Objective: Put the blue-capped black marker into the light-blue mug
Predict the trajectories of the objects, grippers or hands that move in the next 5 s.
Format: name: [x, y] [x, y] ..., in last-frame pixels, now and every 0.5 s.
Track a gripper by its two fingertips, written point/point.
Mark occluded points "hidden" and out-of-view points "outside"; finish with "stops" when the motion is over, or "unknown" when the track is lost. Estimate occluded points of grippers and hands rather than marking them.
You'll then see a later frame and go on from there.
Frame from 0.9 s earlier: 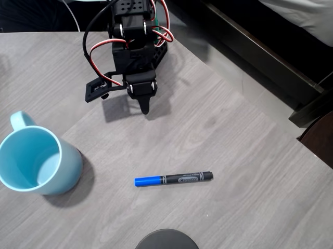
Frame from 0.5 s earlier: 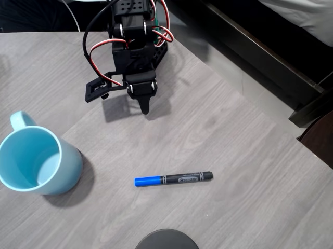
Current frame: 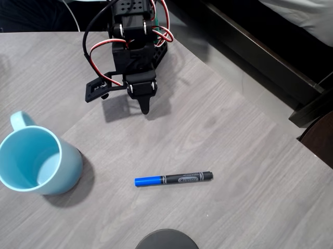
blue-capped black marker: [174, 179] [174, 179] [174, 179] [174, 179] [174, 179] [174, 179] [173, 176] [171, 174] [151, 175] [103, 170] [51, 157]
gripper: [145, 113]/[145, 113] [140, 113]/[140, 113] [119, 120]/[120, 121] [141, 133]/[142, 135] [183, 162]/[183, 164] [185, 169]/[187, 177] [176, 171]/[178, 182] [176, 171]/[177, 176] [164, 177]/[163, 183] [98, 167]/[92, 172] [24, 168]/[13, 170]

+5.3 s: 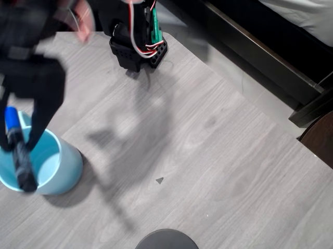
blue-capped black marker: [20, 149] [33, 154] [45, 160] [47, 168] [46, 170] [45, 162] stops
gripper: [24, 151]/[12, 152] [39, 99]/[27, 95] [46, 157]/[38, 156] [47, 170]/[38, 169] [50, 174]/[24, 173] [96, 169]/[90, 170] [150, 153]/[150, 153] [144, 129]/[144, 129] [138, 119]/[138, 119] [139, 118]/[139, 118] [142, 116]/[142, 116]

